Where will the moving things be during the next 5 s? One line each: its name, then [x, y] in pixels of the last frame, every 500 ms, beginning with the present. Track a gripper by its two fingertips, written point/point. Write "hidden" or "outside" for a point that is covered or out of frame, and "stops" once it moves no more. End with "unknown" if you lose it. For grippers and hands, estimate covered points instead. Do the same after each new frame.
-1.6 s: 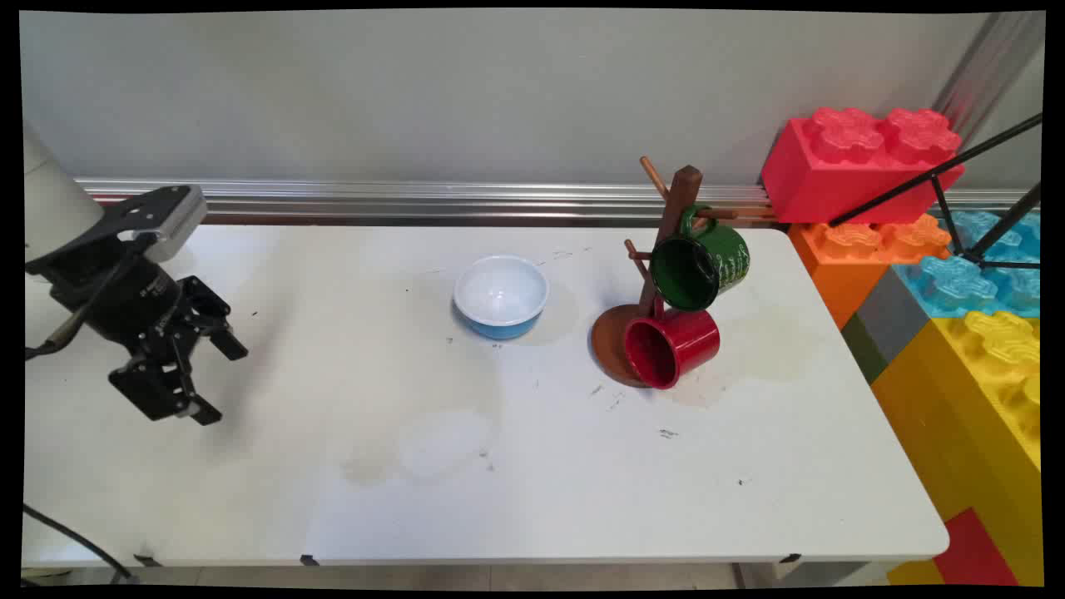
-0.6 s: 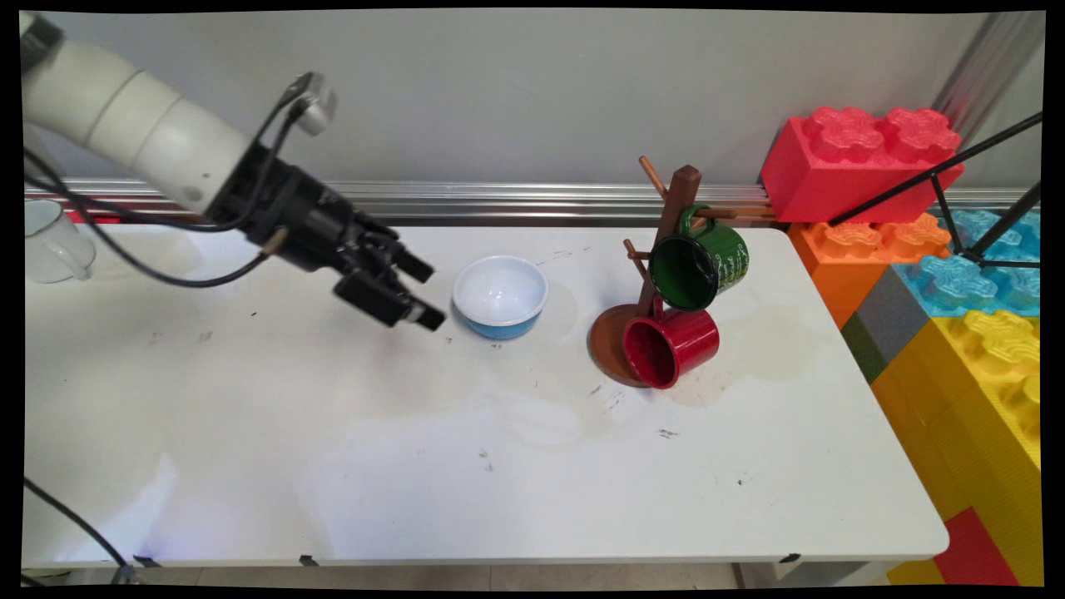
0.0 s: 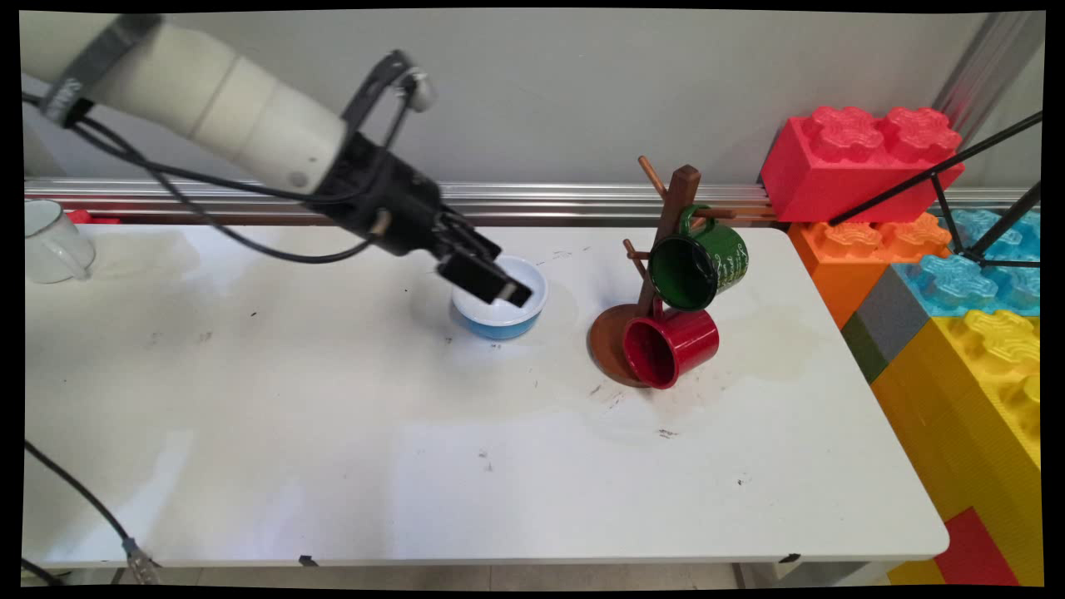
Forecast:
black two-finger gripper: [527, 298]/[498, 253] [609, 302]/[574, 264] [674, 302]/[634, 268] [715, 294]/[670, 261] [744, 290]/[696, 256] [763, 289]/[712, 253] [771, 283]/[718, 250] [768, 274]/[717, 249] [755, 268]/[713, 248] [743, 263]/[709, 247] [753, 257]/[718, 244]

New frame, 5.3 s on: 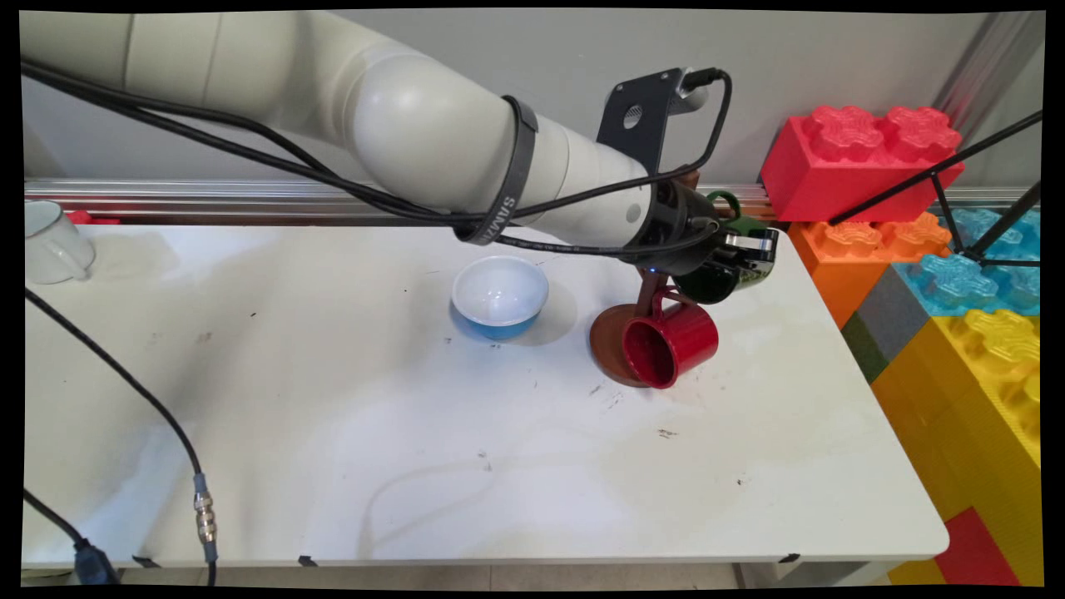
green mug: [724, 255] [749, 269] [774, 283] [753, 299] [697, 315] [617, 336] [539, 351] [487, 359] [471, 366] [461, 374] [469, 383]
black two-finger gripper: [767, 251]/[734, 240] [795, 264]/[760, 251] [823, 276]/[785, 263] [792, 302]/[758, 285] [728, 324]/[701, 304] [642, 350]/[622, 326] [561, 369]/[547, 341] [508, 381]/[498, 351] [493, 390]/[484, 359] [481, 403]/[473, 367] [492, 414]/[482, 367]

